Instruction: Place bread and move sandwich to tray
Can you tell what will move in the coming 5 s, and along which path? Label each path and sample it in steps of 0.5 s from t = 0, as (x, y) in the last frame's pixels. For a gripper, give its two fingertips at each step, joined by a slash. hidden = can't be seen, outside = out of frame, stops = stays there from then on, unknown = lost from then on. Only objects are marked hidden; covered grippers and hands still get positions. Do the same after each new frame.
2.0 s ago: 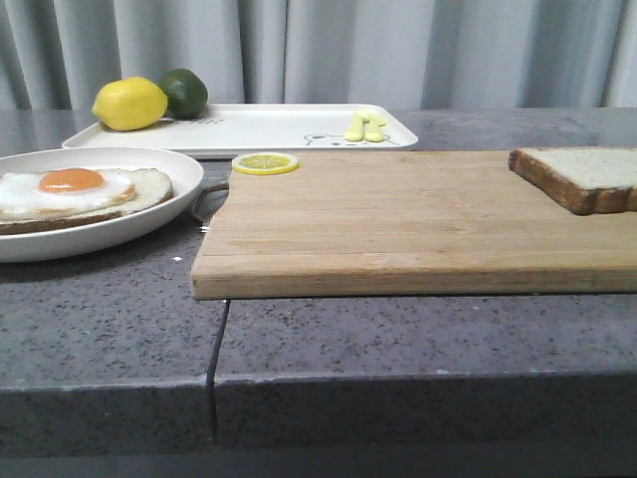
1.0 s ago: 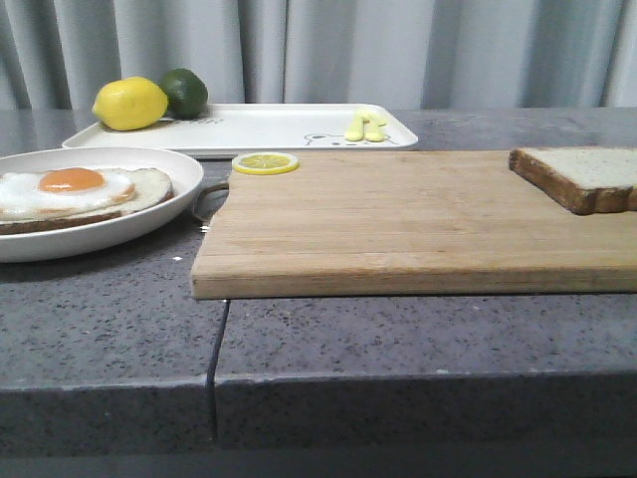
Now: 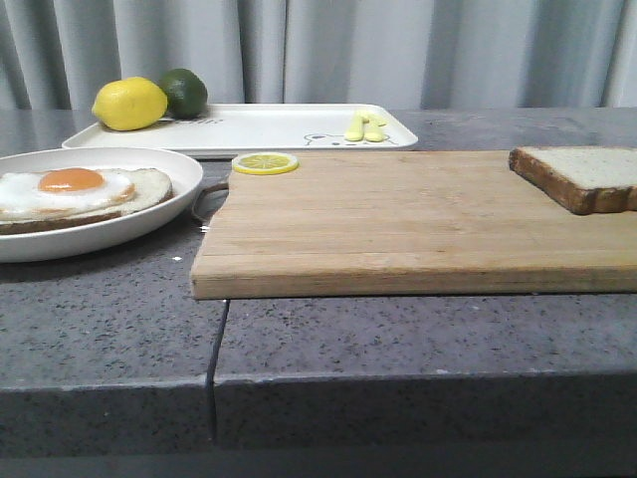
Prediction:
plain bread slice: (593, 179) (591, 170) (434, 88) (277, 6) (117, 66) (60, 141) (68, 162) (80, 155) stops
robot's right gripper: outside outside outside outside (183, 9)/(197, 29) (109, 99)/(125, 116) (124, 133)/(139, 148) (127, 120)/(174, 165) (132, 93)/(180, 140) outside outside

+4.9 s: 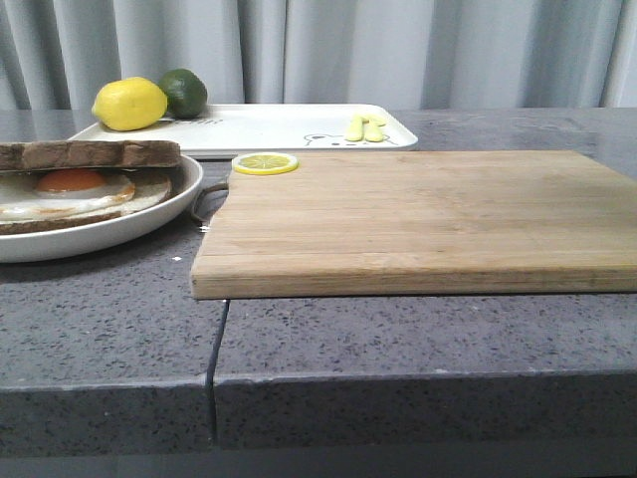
plain bread slice: (80, 156) (80, 156) (80, 156) (80, 156) (80, 156) (80, 156) (80, 156) (80, 156) (80, 156) (80, 156) (78, 141)
round white plate: (70, 204) (70, 204) (70, 204) (70, 204) (70, 204) (70, 204) (70, 204) (70, 204) (70, 204) (70, 204) (68, 189)
fried egg: (64, 192) (64, 192) (64, 192) (64, 192) (64, 192) (64, 192) (64, 192) (64, 192) (64, 192) (64, 192) (62, 176)
sandwich base bread slice: (74, 204) (74, 204) (74, 204) (74, 204) (74, 204) (74, 204) (74, 204) (74, 204) (74, 204) (74, 204) (72, 188)

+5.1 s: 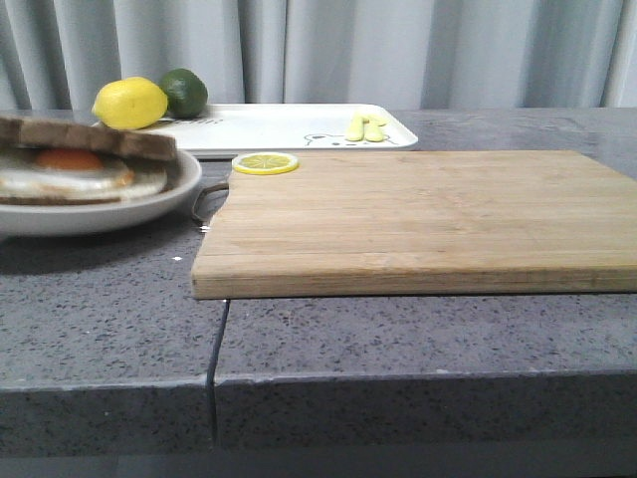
plain bread slice: (78, 138) (87, 37) (155, 3) (228, 33) (236, 74) (236, 89) (241, 97) stops
round white plate: (68, 186) (79, 85) (147, 38) (222, 67) (230, 104) (230, 116) (235, 124) stops
fried egg: (62, 172) (75, 72) (150, 26) (224, 57) (232, 96) (232, 110) (237, 118) stops
sandwich base bread slice: (72, 185) (83, 84) (153, 36) (228, 66) (237, 104) (236, 116) (241, 123) stops
robot's left gripper: outside outside (59, 41)/(60, 40) (157, 71)/(158, 70) (164, 125)/(165, 124) (161, 131)/(162, 130) (171, 132)/(177, 126) (162, 137)/(190, 111) (89, 67)/(122, 40) outside outside

